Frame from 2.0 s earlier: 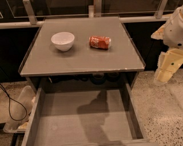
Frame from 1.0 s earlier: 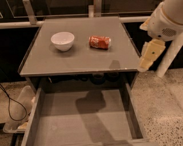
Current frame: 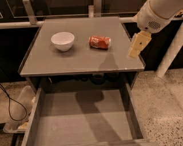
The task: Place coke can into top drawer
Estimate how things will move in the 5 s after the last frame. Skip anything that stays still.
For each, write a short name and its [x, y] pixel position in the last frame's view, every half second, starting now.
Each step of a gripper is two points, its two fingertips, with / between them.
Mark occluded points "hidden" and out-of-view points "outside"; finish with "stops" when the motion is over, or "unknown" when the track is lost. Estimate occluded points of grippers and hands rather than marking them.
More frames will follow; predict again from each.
robot gripper: [130, 59]/[132, 19] [124, 53]/[127, 16] [118, 46]/[120, 12] [112, 44]/[115, 14] [108, 44]/[110, 17] [102, 46]/[105, 19] [101, 48]/[104, 23] [101, 50]/[104, 26] [100, 51]/[104, 29] [99, 48]/[101, 34] [99, 47]/[101, 35]

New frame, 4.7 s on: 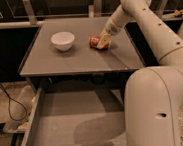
red coke can: [100, 42] [100, 42] [100, 42] [99, 43] [102, 42] [106, 46] [111, 61] [113, 76] [110, 91] [107, 93] [102, 96]
robot gripper: [99, 48]/[101, 35] [99, 47]/[101, 35] [99, 47]/[101, 36] [99, 49]/[100, 37] [101, 48]/[103, 35] [105, 53]/[107, 38] [111, 69]/[112, 52] [113, 85]/[115, 67] [111, 101]/[113, 83] [108, 102]/[109, 85] [102, 105]/[105, 89]

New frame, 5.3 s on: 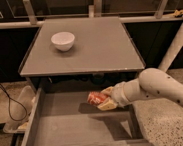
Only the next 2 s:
red coke can: [99, 100] [95, 101] [92, 102] [92, 103] [92, 104]
robot gripper: [98, 107]/[101, 92] [94, 109]/[97, 94] [91, 110]/[95, 96] [91, 111]/[95, 96] [91, 111]/[94, 97]

